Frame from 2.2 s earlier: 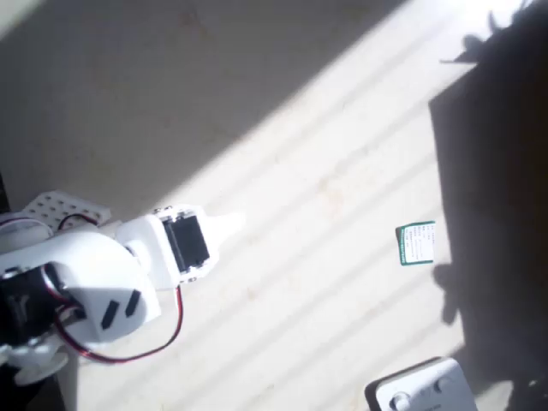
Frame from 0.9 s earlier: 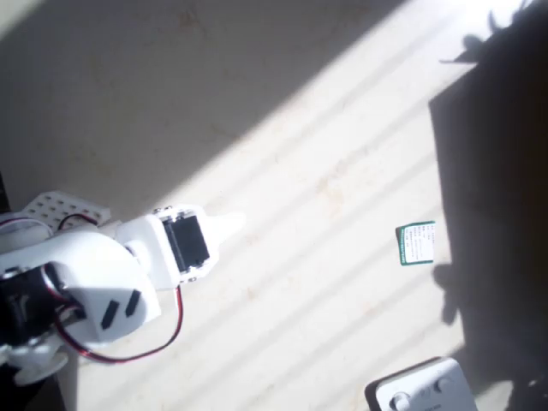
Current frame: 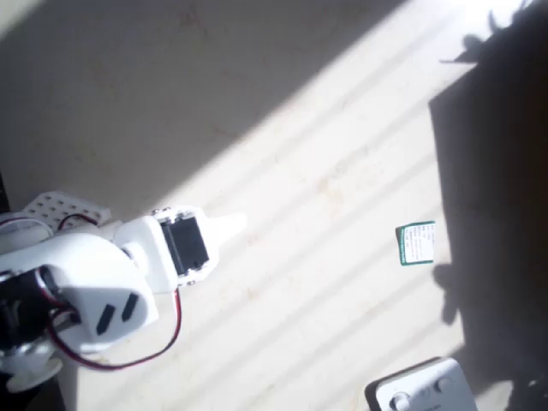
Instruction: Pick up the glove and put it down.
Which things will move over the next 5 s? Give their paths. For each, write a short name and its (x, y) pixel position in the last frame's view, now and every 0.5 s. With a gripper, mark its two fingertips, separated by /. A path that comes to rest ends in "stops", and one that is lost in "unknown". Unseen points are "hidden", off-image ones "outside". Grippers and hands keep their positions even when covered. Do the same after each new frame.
gripper: (240, 220)/(240, 220) (264, 224)/(264, 224) (307, 155)/(307, 155) (390, 20)/(391, 19) outside outside outside outside outside outside outside

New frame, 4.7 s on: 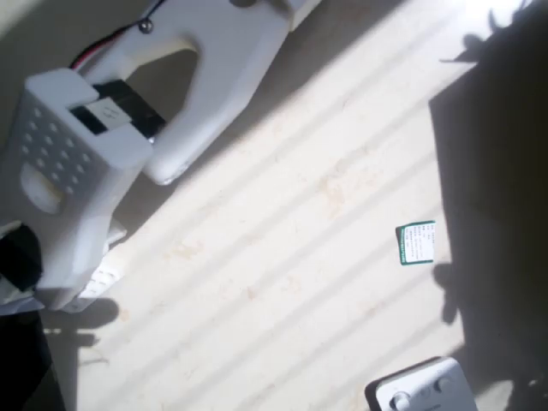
off-white work glove: hidden hidden hidden (521, 171) (499, 280) (465, 288) (458, 278) (462, 271) (468, 271) (474, 272) hidden
gripper: outside outside (495, 35)/(500, 32) (513, 216)/(519, 215) (481, 339)/(486, 339) (439, 323)/(443, 324) (430, 307)/(433, 307) (429, 307)/(437, 307) (416, 303)/(471, 305) (433, 312)/(494, 316) (475, 256)/outside

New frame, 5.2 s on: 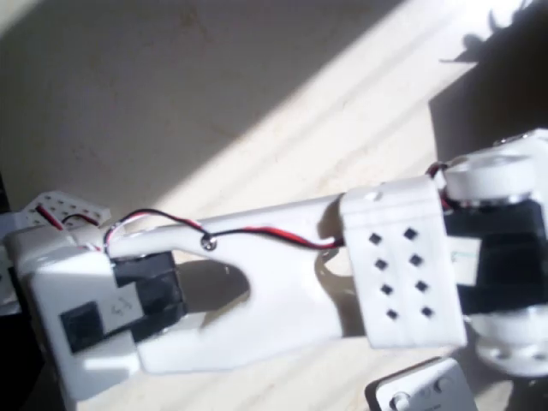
gripper: (470, 185)/(545, 160) (436, 162)/(498, 135) (431, 163)/(432, 163) (431, 163)/(432, 163) (431, 163)/(432, 163) (423, 173)/(424, 173) (386, 193)/(387, 192) (282, 219)/(283, 219) (282, 218)/(283, 217) (246, 219)/(246, 219) (234, 218)/(234, 218)

